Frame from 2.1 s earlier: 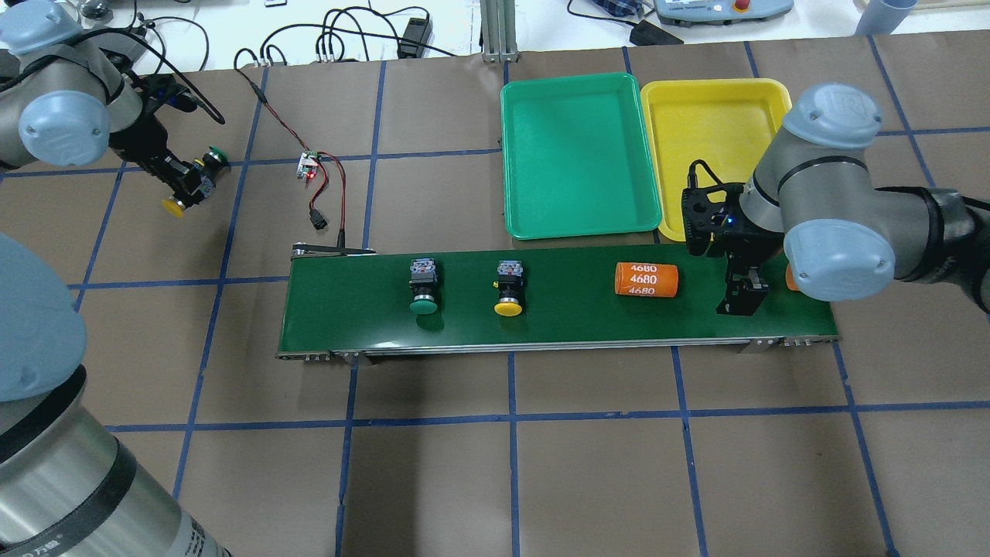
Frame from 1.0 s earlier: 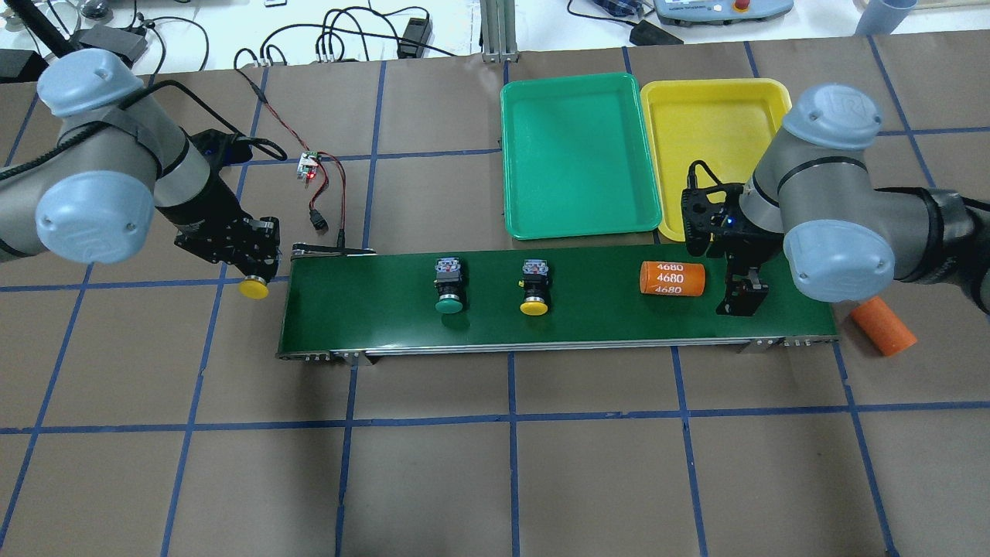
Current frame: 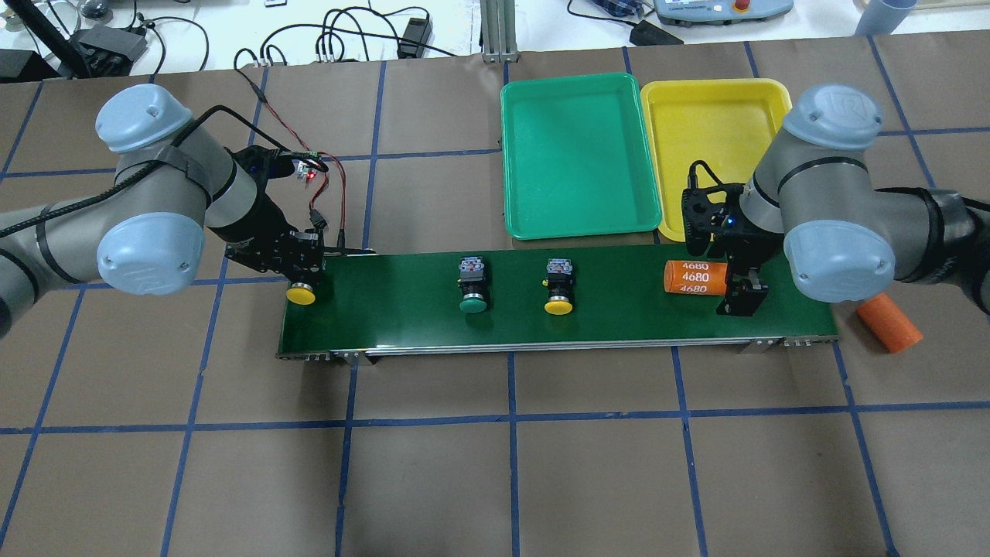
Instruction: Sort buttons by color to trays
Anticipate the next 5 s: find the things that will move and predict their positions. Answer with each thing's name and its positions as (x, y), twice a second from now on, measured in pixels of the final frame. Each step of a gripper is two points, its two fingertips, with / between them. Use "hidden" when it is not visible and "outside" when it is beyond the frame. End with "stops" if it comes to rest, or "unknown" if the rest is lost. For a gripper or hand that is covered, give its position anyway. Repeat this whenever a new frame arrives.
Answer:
yellow push button: (558, 286) (570, 286) (582, 286) (594, 285) (606, 285) (618, 285) (630, 285) (642, 283) (653, 283) (665, 283) (676, 283)
green push button: (473, 285) (484, 285) (496, 285) (508, 285) (520, 284) (532, 284) (543, 283) (554, 282) (567, 282) (577, 282) (588, 280)
yellow push button: (303, 277) (324, 288) (336, 286) (347, 286) (359, 286) (371, 286) (382, 286) (393, 285) (404, 285) (416, 285) (427, 285)
green push button with yellow tab: hidden hidden hidden (207, 166) (207, 166) (207, 166) (206, 167) (200, 163) (196, 161) (219, 213) (274, 255)
orange cylinder marked 4680: (696, 277) (707, 277) (720, 277) (732, 277) (745, 281) (758, 284) (771, 286) (782, 283) (794, 283) (808, 285) (819, 283)
robot's left gripper: (299, 278)/(318, 276) (300, 278)/(330, 276) (245, 233)/(301, 231) (168, 173)/(219, 185) (169, 141)/(209, 159) (171, 148)/(203, 171) (182, 156)/(210, 177) (195, 163)/(206, 171) (189, 166)/(204, 169) (211, 220)/(229, 219) (275, 260)/(294, 260)
robot's right gripper: (721, 310)/(713, 259) (720, 309)/(714, 257) (716, 308)/(717, 257) (711, 307)/(719, 259) (705, 307)/(723, 263) (697, 305)/(726, 267) (685, 297)/(727, 270) (675, 285)/(729, 276) (668, 272)/(726, 276) (654, 259)/(713, 266) (653, 270)/(710, 277)

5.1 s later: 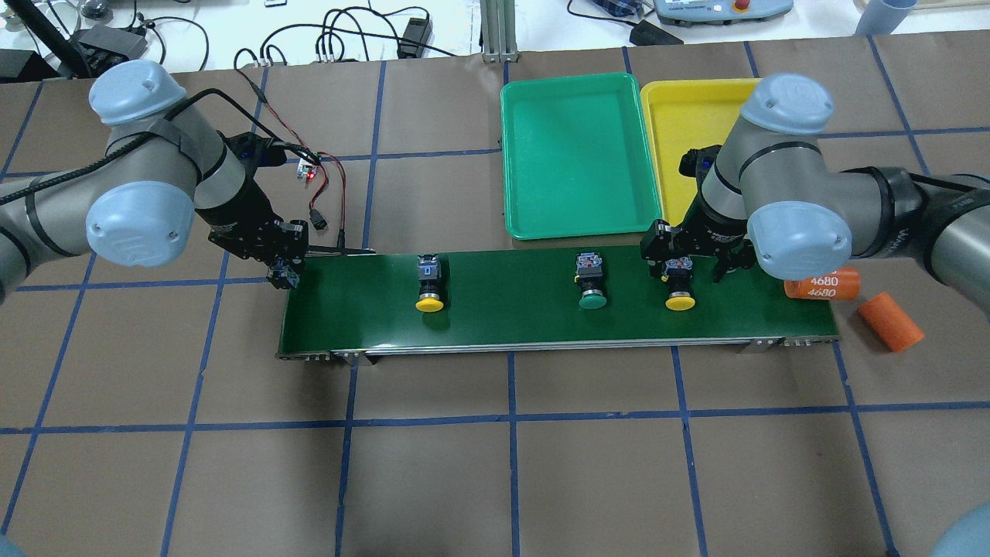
yellow push button: (679, 283) (691, 276) (696, 241) (698, 199) (696, 172) (687, 176) (687, 176) hidden hidden (687, 176) (687, 176)
green push button: (591, 280) (602, 280) (613, 280) (624, 279) (635, 278) (647, 278) (658, 278) (669, 277) (681, 277) (692, 277) (693, 270)
yellow push button: (430, 285) (441, 283) (450, 283) (461, 282) (472, 282) (484, 282) (495, 282) (506, 282) (517, 282) (528, 280) (539, 280)
green push button with yellow tab: (288, 265) (296, 281) (306, 288) (318, 288) (330, 287) (341, 286) (351, 286) (362, 286) (373, 285) (383, 285) (393, 284)
orange cylinder marked 4680: (821, 283) (837, 288) (857, 325) hidden hidden hidden (840, 356) stops
plain orange cylinder: (891, 320) (896, 319) (931, 311) hidden hidden hidden hidden hidden hidden hidden hidden
robot's left gripper: (282, 269)/(300, 269) (288, 287)/(308, 287) (270, 277)/(319, 278) (233, 249)/(294, 251) (171, 244)/(246, 244) (183, 235)/(260, 236) (212, 224)/(288, 223) (216, 216)/(293, 214) (204, 225)/(283, 226) stops
robot's right gripper: (655, 271)/(711, 277) (670, 264)/(700, 268) (678, 225)/(704, 228) (691, 171)/(716, 171) (682, 158)/(711, 157) (673, 155)/(728, 154) (678, 190)/(739, 187) (637, 247)/(699, 245) (642, 269)/(702, 263) (664, 268)/(719, 266) (675, 269)/(701, 268)

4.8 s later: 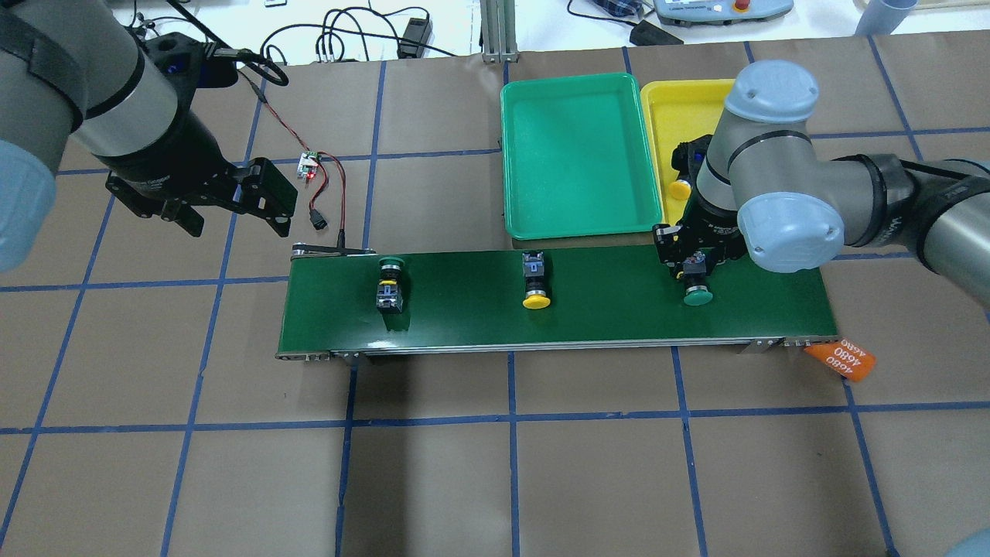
green push button: (695, 277) (684, 247) (642, 170) (632, 175) (621, 180) stops
yellow push button: (535, 280) (546, 280) (557, 278) (567, 278) (578, 278) (588, 278) (600, 278) (611, 277) (623, 277) (635, 277) (646, 275)
green push button with yellow tab: (390, 285) (401, 283) (412, 283) (422, 283) (432, 282) (443, 282) (454, 282) (464, 282) (477, 280) (488, 280) (499, 280)
robot's left gripper: (205, 229)/(283, 229) (209, 237)/(287, 237) (210, 237)/(287, 237) (213, 234)/(289, 234) (213, 235)/(289, 235) (213, 235)/(289, 235) (212, 235)/(289, 235) (211, 238)/(288, 238) (211, 239)/(288, 239) (214, 247)/(291, 247) (216, 247)/(292, 248)
robot's right gripper: (671, 271)/(707, 269) (668, 240)/(694, 239) (629, 168)/(653, 167) (609, 165)/(633, 163) (612, 163)/(667, 158) (660, 216)/(718, 209) (670, 247)/(726, 238) (670, 249)/(725, 240) (673, 249)/(729, 242) (681, 260)/(740, 253) (680, 265)/(740, 259)

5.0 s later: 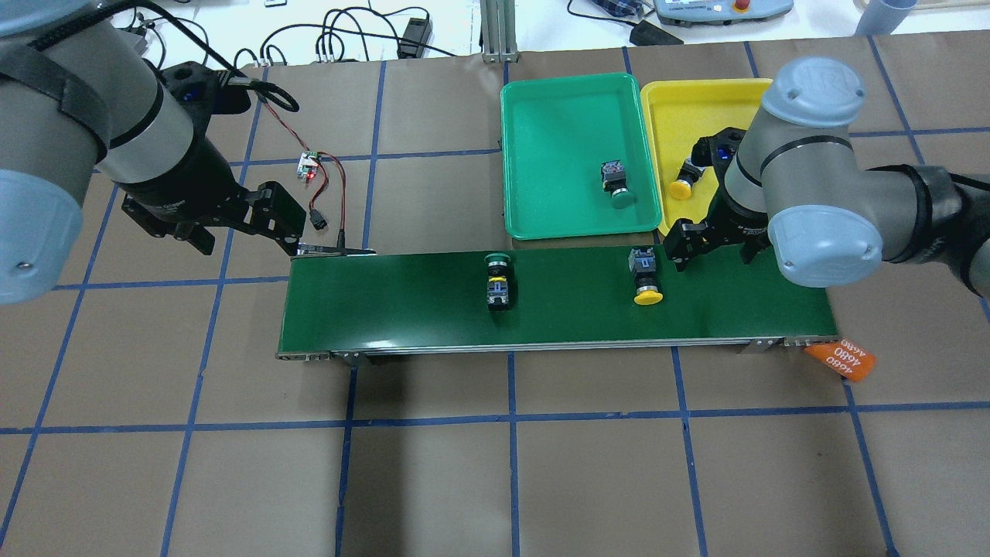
yellow push button: (645, 275) (657, 275) (668, 275) (679, 275) (691, 275) (702, 274) (712, 241) (721, 185) (723, 169) (722, 180) (722, 181)
green push button with yellow tab: (498, 280) (509, 280) (520, 280) (531, 279) (542, 278) (552, 278) (564, 278) (575, 277) (587, 277) (599, 277) (612, 277)
robot's right gripper: (680, 265)/(740, 259) (680, 266)/(740, 260) (680, 266)/(740, 260) (678, 266)/(738, 261) (676, 268)/(736, 264) (674, 272)/(730, 268) (693, 254)/(714, 252) (714, 170)/(734, 166) (705, 166)/(724, 161) (695, 167)/(749, 154) (695, 192)/(759, 180)

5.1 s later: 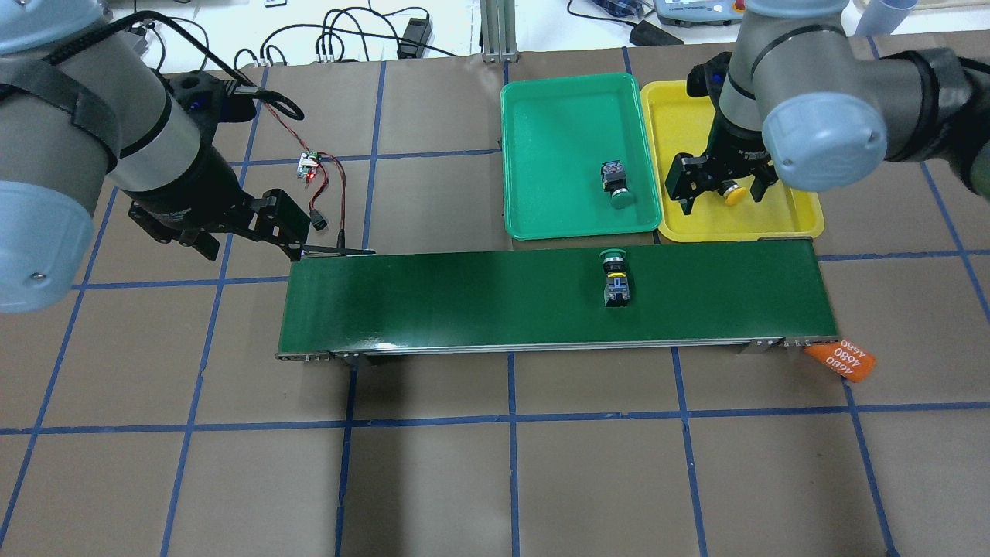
green push button with yellow tab: (616, 277) (627, 275) (641, 275) (653, 275) (662, 270) (670, 263) (678, 257) (666, 201) (609, 170) (586, 168) (577, 173)
robot's right gripper: (689, 207)/(753, 196) (669, 254)/(730, 246) (656, 262)/(716, 254) (653, 268)/(713, 259) (651, 279)/(710, 271) (652, 292)/(703, 285) (667, 282)/(688, 279) (655, 216)/(676, 213) (592, 175)/(610, 171) (575, 173)/(614, 165) (593, 166)/(653, 155)

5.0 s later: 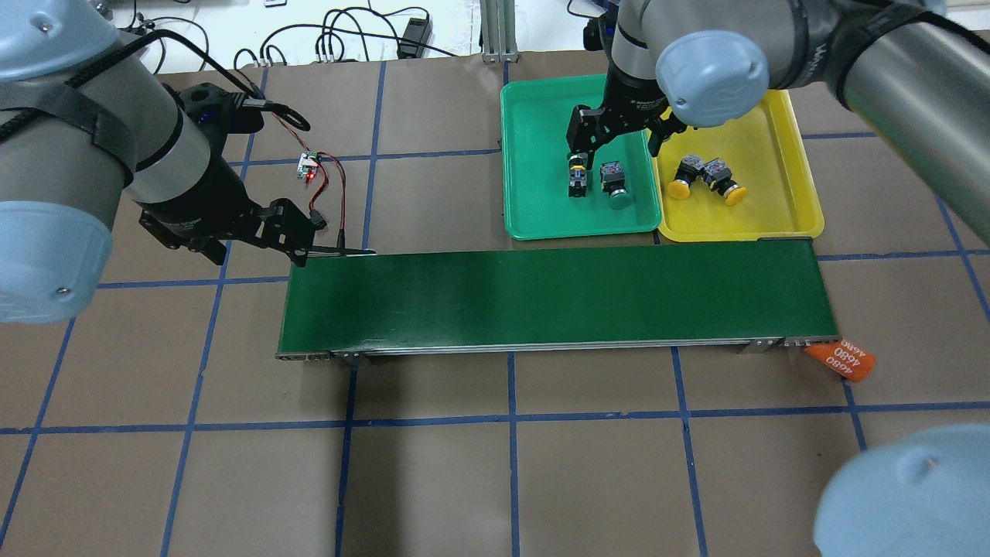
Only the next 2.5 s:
robot's right gripper: (591, 165)/(650, 154) (646, 200)/(718, 191) (671, 196)/(748, 189) (674, 175)/(753, 169) stops

